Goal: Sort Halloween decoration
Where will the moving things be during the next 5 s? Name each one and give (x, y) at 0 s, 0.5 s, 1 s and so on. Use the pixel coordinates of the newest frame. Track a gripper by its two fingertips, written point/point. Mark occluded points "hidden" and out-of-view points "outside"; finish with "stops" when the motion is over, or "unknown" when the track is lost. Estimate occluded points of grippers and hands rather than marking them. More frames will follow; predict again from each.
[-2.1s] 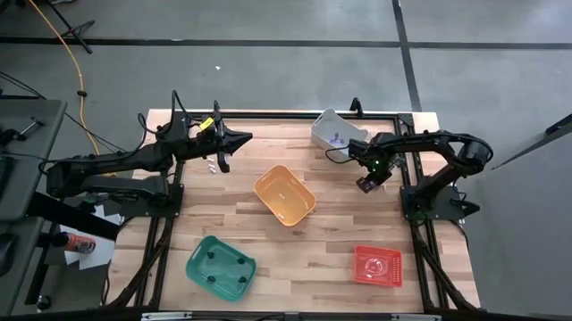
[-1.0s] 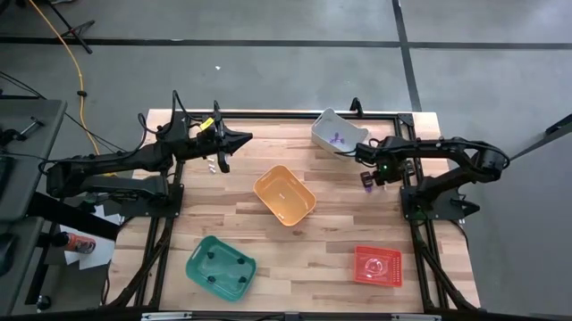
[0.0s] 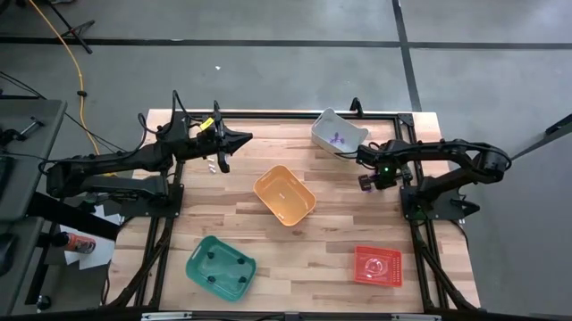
robot's right gripper: (383, 190)/(384, 189) (383, 189)/(384, 189) (383, 189)/(383, 189) (365, 179)/(365, 179) (319, 142)/(319, 142) (304, 146)/(304, 146) (304, 147)/(304, 147) (280, 189)/(280, 189) (288, 198)/(288, 198) stops

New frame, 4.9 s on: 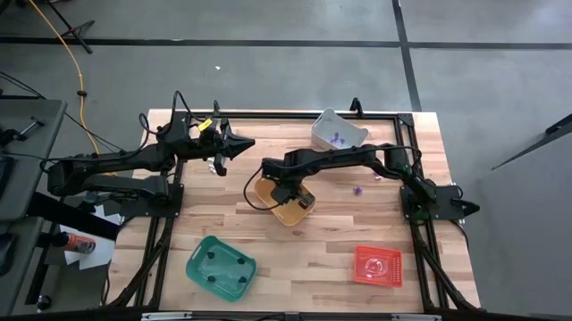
robot's left gripper: (255, 142)/(255, 142) (255, 142)/(255, 142) (255, 140)/(255, 140) (255, 138)/(255, 138) (255, 137)/(255, 137) (259, 143)/(259, 143) (259, 140)/(259, 140) (256, 131)/(256, 131) (214, 157)/(219, 162) (209, 169)/(211, 175) (212, 168)/(211, 174)
robot's right gripper: (288, 198)/(286, 196) (292, 196)/(287, 192) (309, 180)/(309, 180) (336, 175)/(336, 175) (319, 140)/(319, 140) (316, 142)/(316, 142) stops

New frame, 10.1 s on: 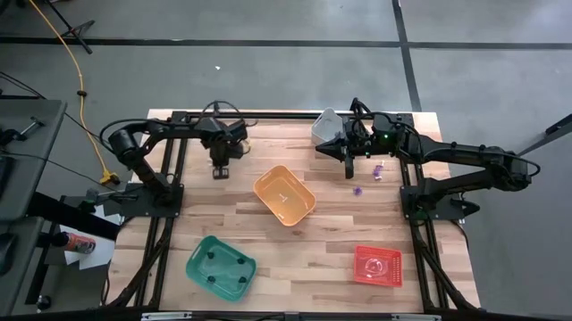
robot's left gripper: (220, 166)/(220, 166) (249, 155)/(249, 155) (284, 145)/(284, 145) (287, 156)/(287, 156) (283, 174)/(283, 174) (275, 186)/(275, 186) (266, 153)/(266, 153) (261, 151)/(261, 151) stops
robot's right gripper: (316, 148)/(316, 148) (317, 151)/(317, 151) (317, 151)/(317, 151) (315, 146)/(315, 146) (316, 146)/(316, 146) (318, 147)/(318, 147) (324, 158)/(324, 158) (342, 166)/(343, 164) (357, 186)/(364, 182) (356, 190)/(364, 187) (358, 187)/(359, 187)

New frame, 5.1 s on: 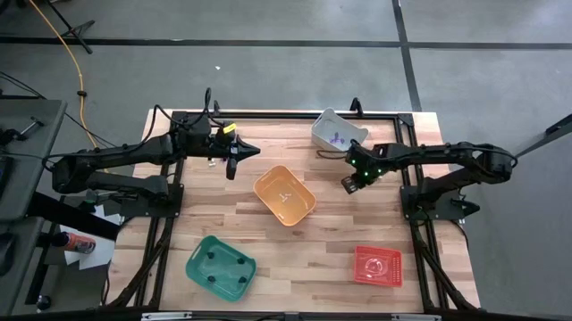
robot's right gripper: (355, 185)/(356, 184) (346, 181)/(346, 181) (350, 183)/(357, 179) (358, 185)/(365, 182) (356, 184)/(363, 183) (348, 173)/(348, 172) (321, 144)/(321, 144) (320, 146)/(320, 146) (353, 239)/(353, 239) (375, 268)/(375, 268) (368, 261)/(368, 261)

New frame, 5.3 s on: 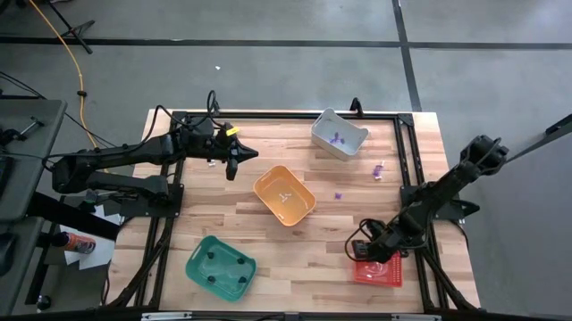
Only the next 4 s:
robot's left gripper: (258, 154)/(258, 154) (258, 154)/(258, 154) (260, 150)/(260, 150) (262, 134)/(262, 134) (262, 135)/(262, 135) (262, 137)/(262, 137) (233, 134)/(238, 136) (217, 159)/(225, 163) (222, 159)/(230, 163)
robot's right gripper: (368, 260)/(368, 260) (367, 273)/(374, 272) (337, 206)/(340, 204) (310, 145)/(310, 140) (296, 141)/(296, 141) stops

